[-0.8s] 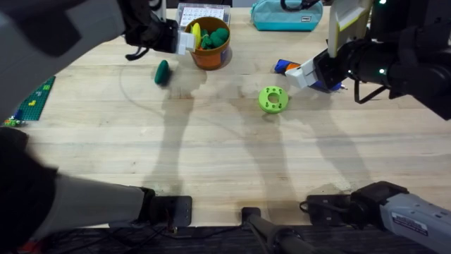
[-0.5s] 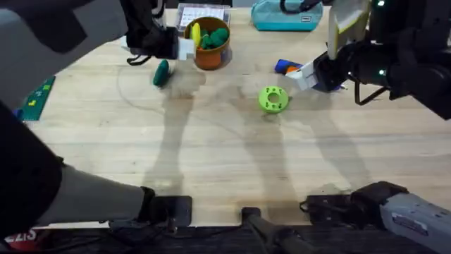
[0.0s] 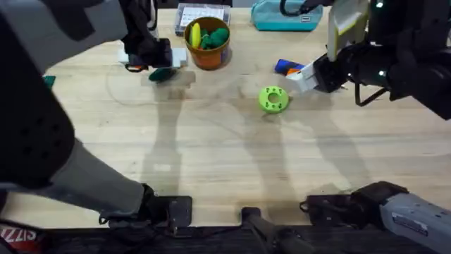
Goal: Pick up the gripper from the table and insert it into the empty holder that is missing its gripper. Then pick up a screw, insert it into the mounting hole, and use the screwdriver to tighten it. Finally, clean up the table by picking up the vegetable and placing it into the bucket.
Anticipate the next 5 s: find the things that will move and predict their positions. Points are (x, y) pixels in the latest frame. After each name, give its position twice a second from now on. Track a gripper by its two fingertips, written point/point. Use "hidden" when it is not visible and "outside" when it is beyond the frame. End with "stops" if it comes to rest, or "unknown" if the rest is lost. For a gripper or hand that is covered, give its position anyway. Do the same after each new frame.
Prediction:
dark green toy cucumber: (162, 74) (165, 74) (169, 75) (169, 74) (174, 46) (187, 13) (207, 30) (203, 31) stops
left gripper: (144, 68)/(174, 66) (150, 69)/(175, 68) (157, 71)/(176, 70) (161, 73)/(175, 73) (168, 44)/(180, 44) (181, 9)/(193, 8) (199, 28)/(216, 25) (186, 26)/(221, 22) (167, 25)/(210, 26) (156, 38)/(202, 44) (156, 38)/(202, 44)

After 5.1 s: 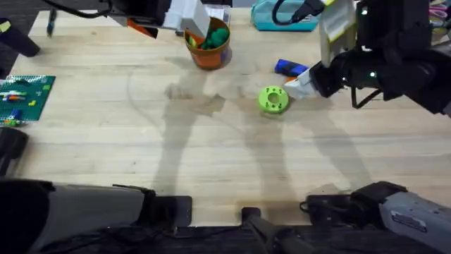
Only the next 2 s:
left gripper: (156, 38)/(202, 44) (151, 41)/(195, 48) (139, 45)/(183, 52) (131, 55)/(175, 61) (127, 61)/(171, 66)
right gripper: (288, 77)/(325, 56) (300, 78)/(338, 59) (309, 80)/(350, 64) (318, 81)/(359, 70) (323, 82)/(365, 74)

